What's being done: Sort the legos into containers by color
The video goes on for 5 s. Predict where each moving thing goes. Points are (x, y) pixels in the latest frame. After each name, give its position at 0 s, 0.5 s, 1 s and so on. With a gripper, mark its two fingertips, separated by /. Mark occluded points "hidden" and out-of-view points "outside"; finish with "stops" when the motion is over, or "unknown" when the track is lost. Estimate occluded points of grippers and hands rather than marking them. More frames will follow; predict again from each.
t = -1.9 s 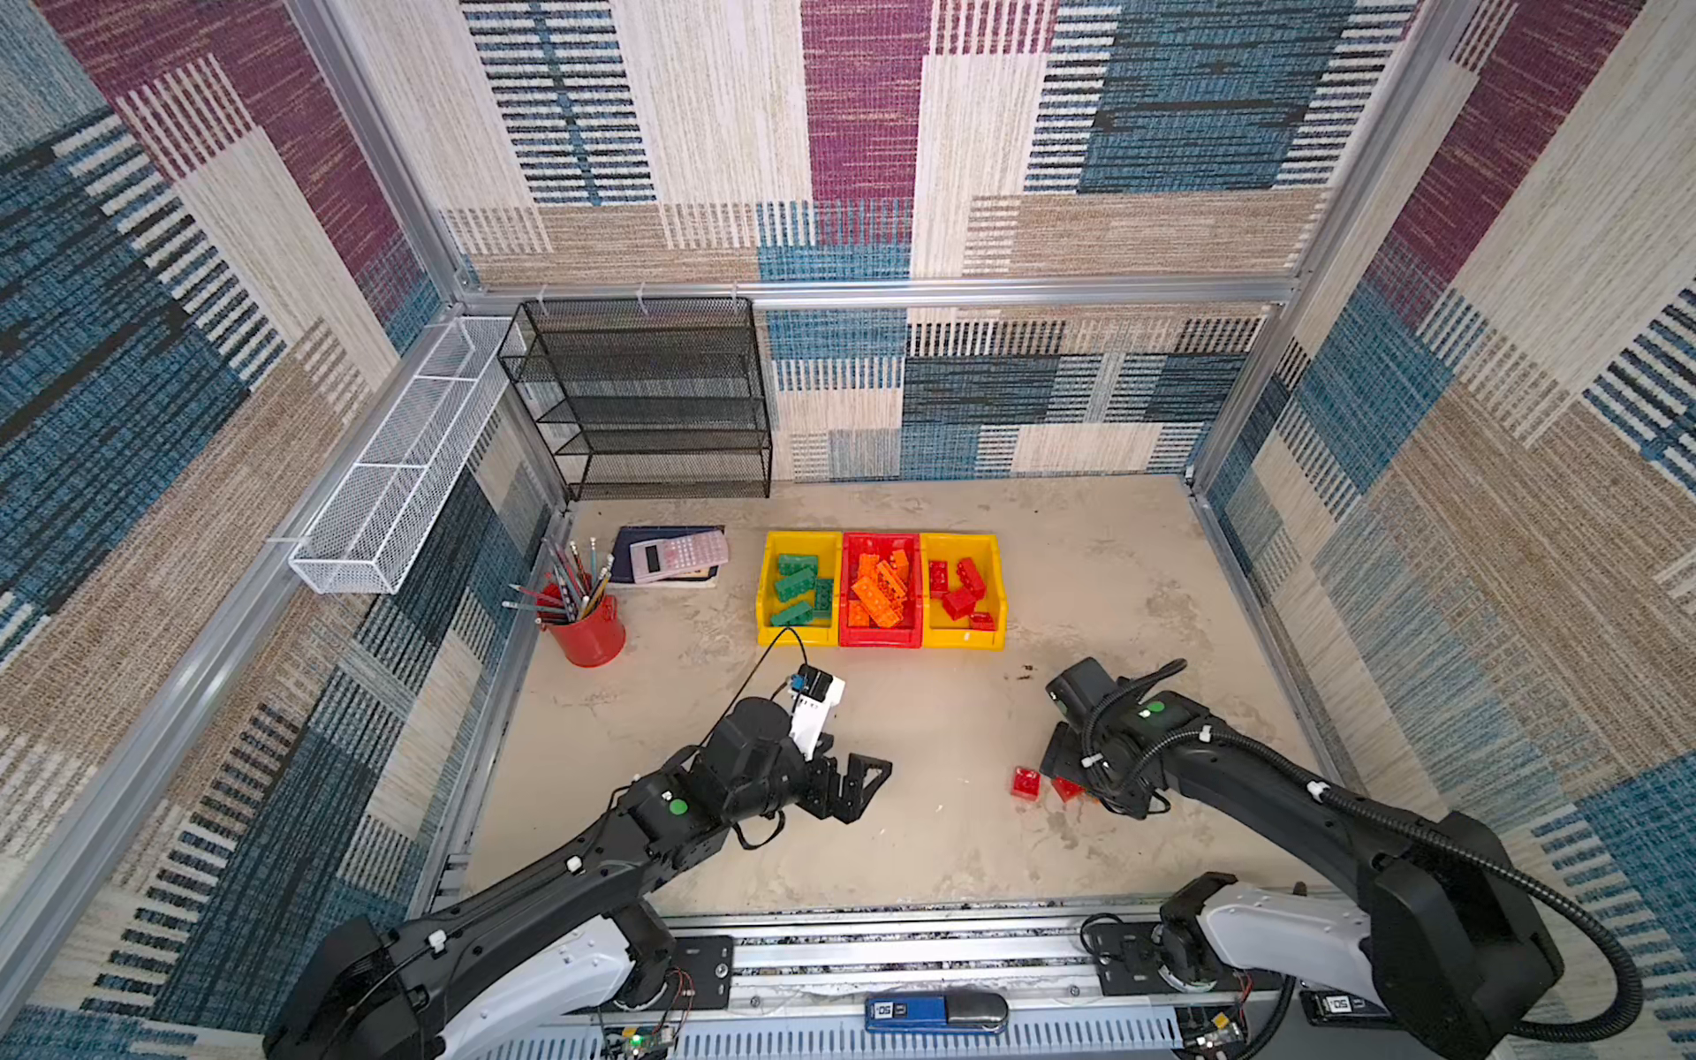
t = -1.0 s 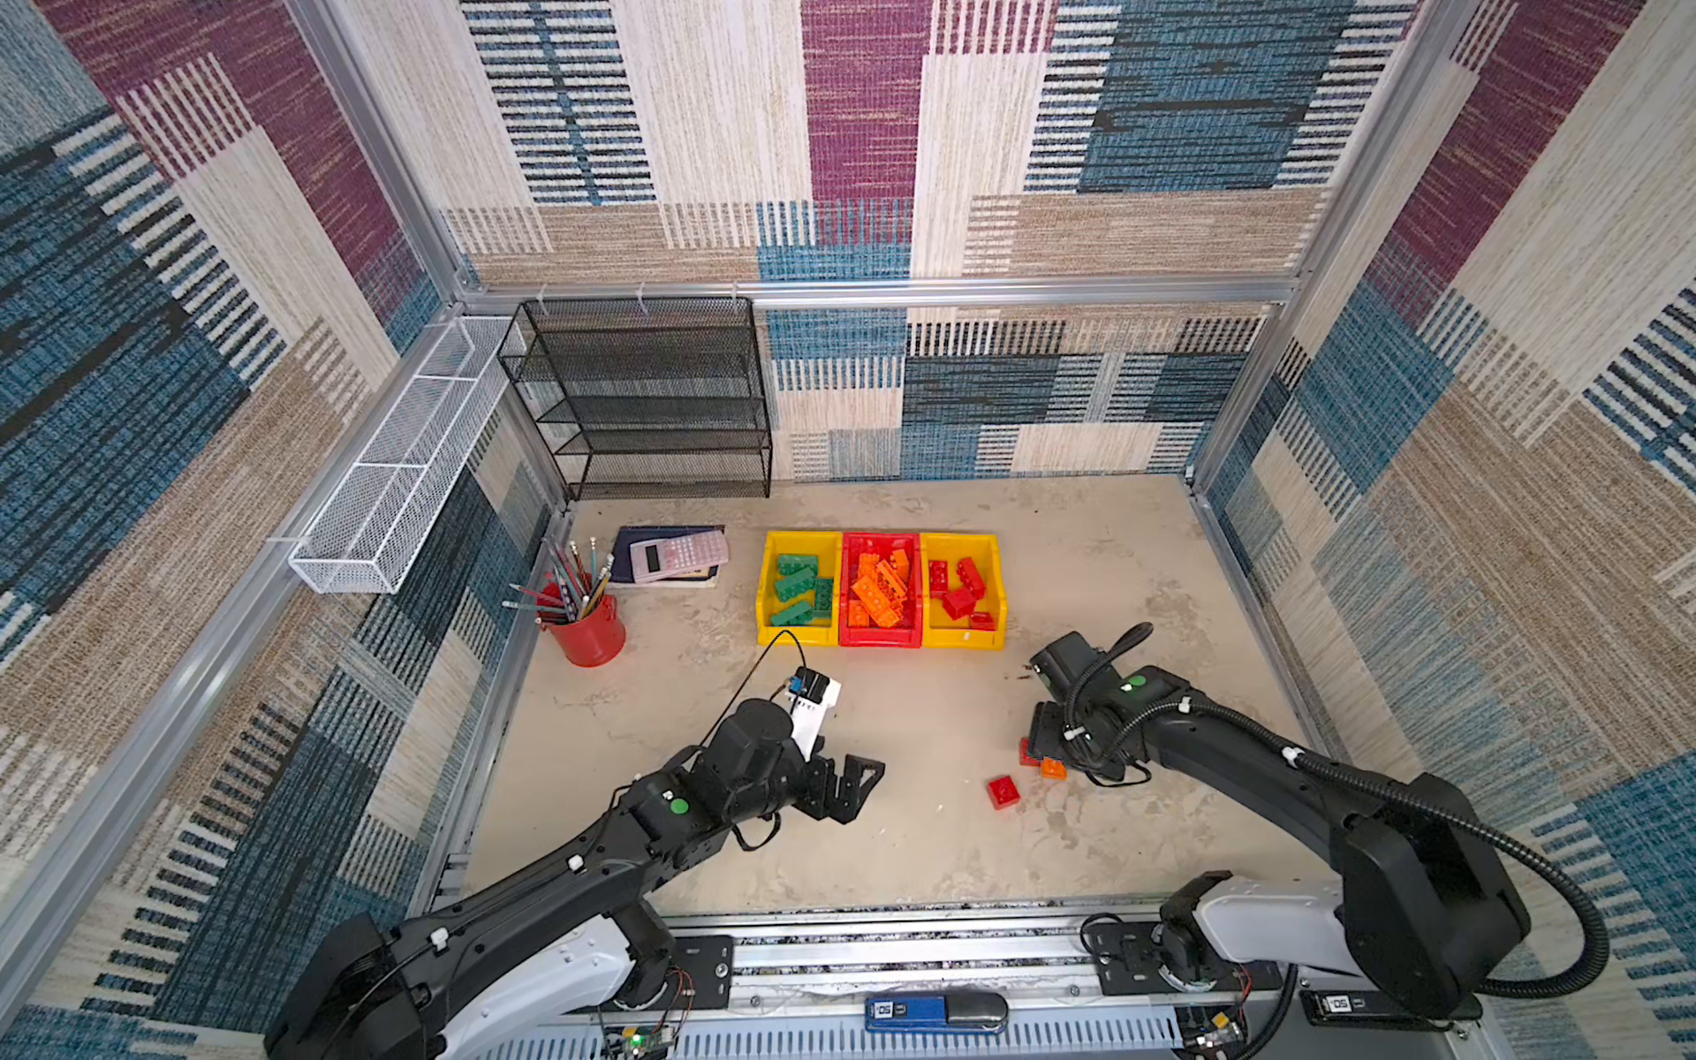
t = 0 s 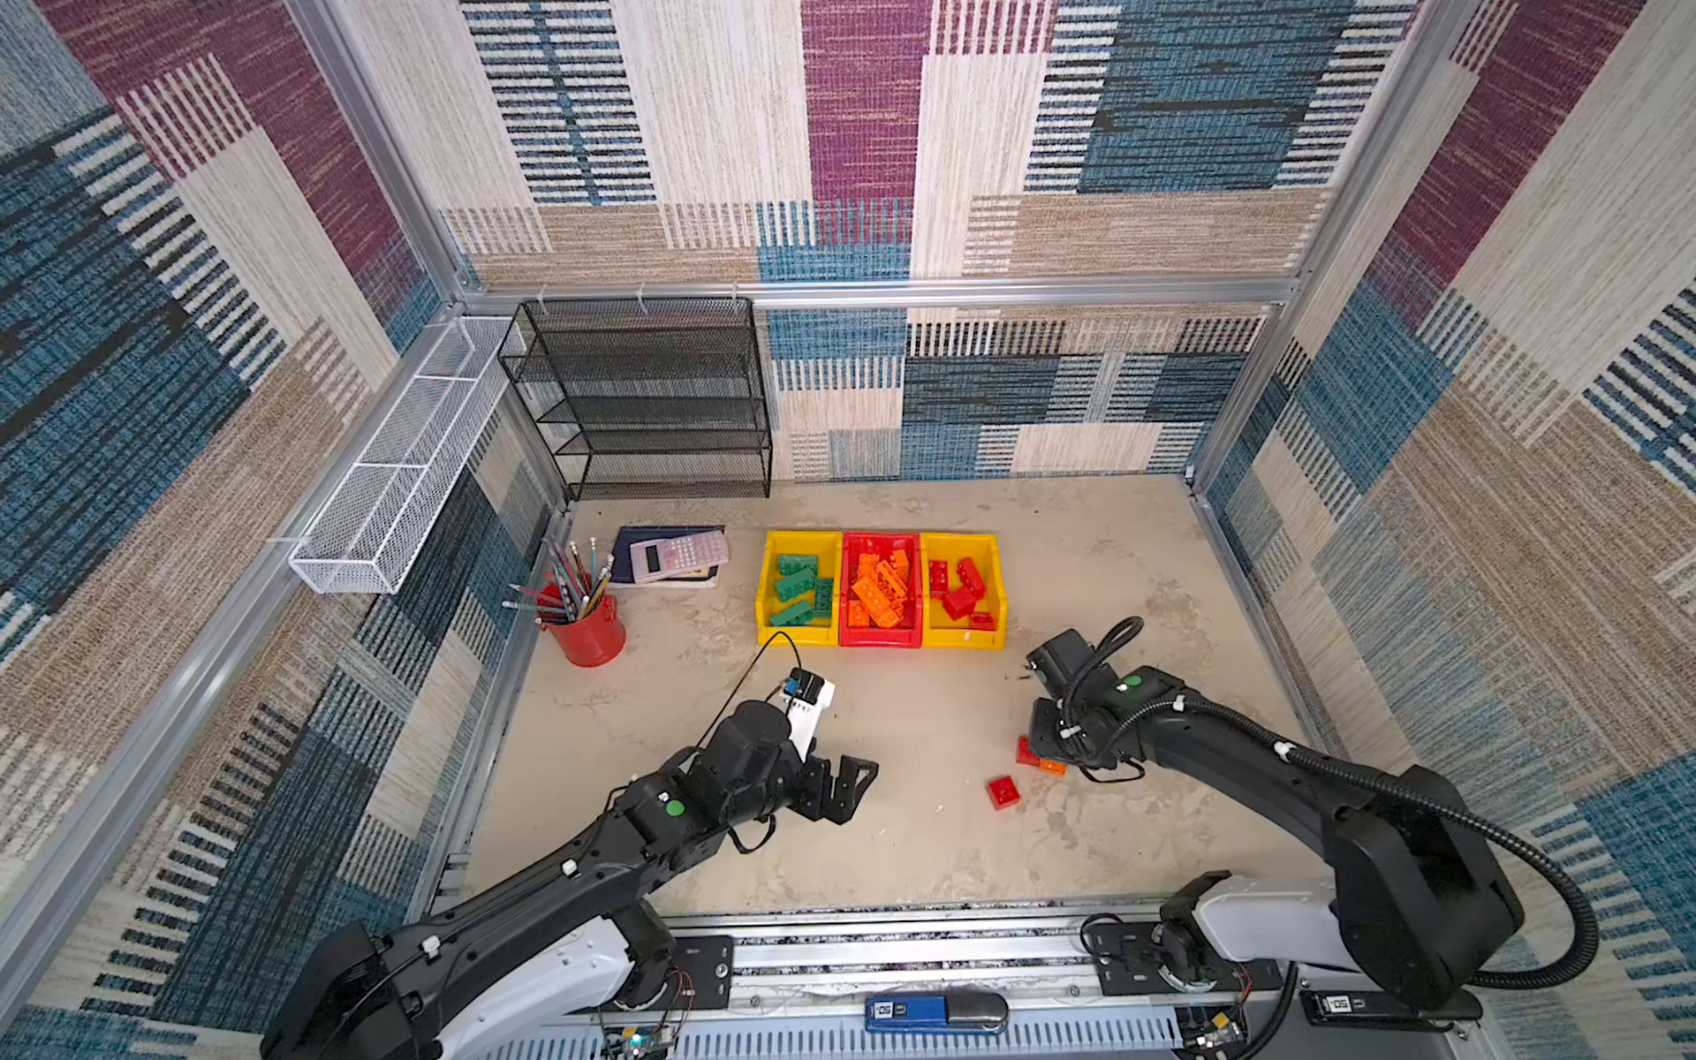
long red lego: (1042, 753) (1042, 753) (1042, 753) (1042, 753) (1042, 753) (1042, 753) hidden hidden hidden hidden (959, 591)
small orange lego: (1052, 763) (1027, 706) (965, 609) hidden (877, 572) stops
left gripper: (880, 766)/(843, 755) (874, 762)/(839, 755) (867, 757)/(833, 752) (852, 751)/(820, 748) (836, 752)/(803, 751) (864, 761)/(830, 754) (909, 773)/(874, 757) (904, 766)/(867, 755) (901, 763)/(864, 755) (893, 758)/(859, 750) (866, 750)/(834, 747)
right gripper: (1039, 758)/(1065, 763) (1013, 699)/(1040, 706) (945, 603)/(972, 605) (902, 570)/(928, 573) (863, 562)/(897, 564) (938, 656)/(968, 663) (1022, 757)/(1043, 766) (1008, 756)/(1034, 764) (1014, 760)/(1038, 766) (986, 676)/(1007, 684) (946, 589)/(970, 594)

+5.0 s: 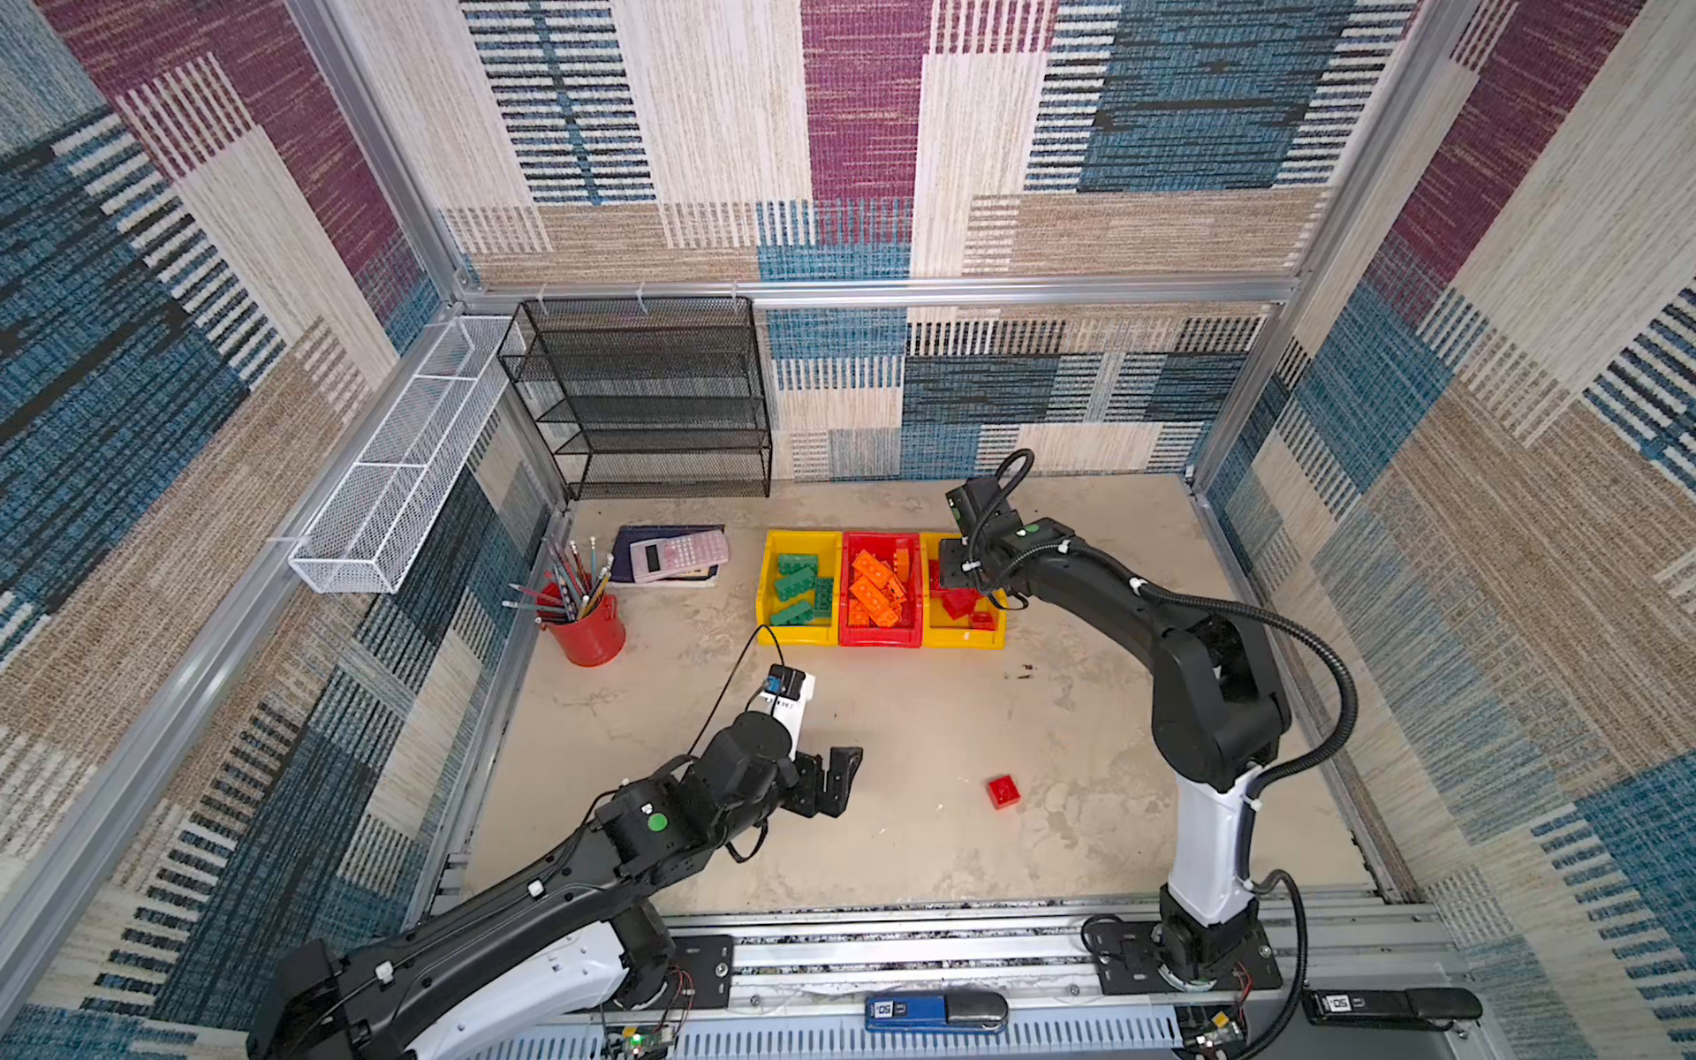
small square red lego: (1002, 790) (1002, 790) (1002, 790) (1002, 790) hidden hidden hidden hidden hidden hidden (978, 607)
left gripper: (864, 750)/(832, 747) (846, 752)/(814, 752) (843, 772)/(806, 771) (845, 784)/(808, 781) (843, 792)/(806, 790) (842, 795)/(802, 792) (840, 788)/(801, 785) (821, 753)/(775, 754) (788, 706)/(720, 711) (754, 659)/(664, 667) (707, 635)/(607, 654)
right gripper: (943, 583)/(967, 588) (952, 603)/(972, 604) (971, 725)/(990, 728) (982, 790)/(1011, 794) (987, 800)/(1014, 801) (981, 764)/(1007, 764) (962, 665)/(986, 668) (978, 611)/(1011, 615) (1020, 616)/(1074, 623) (1061, 620)/(1136, 631) (1106, 620)/(1190, 636)

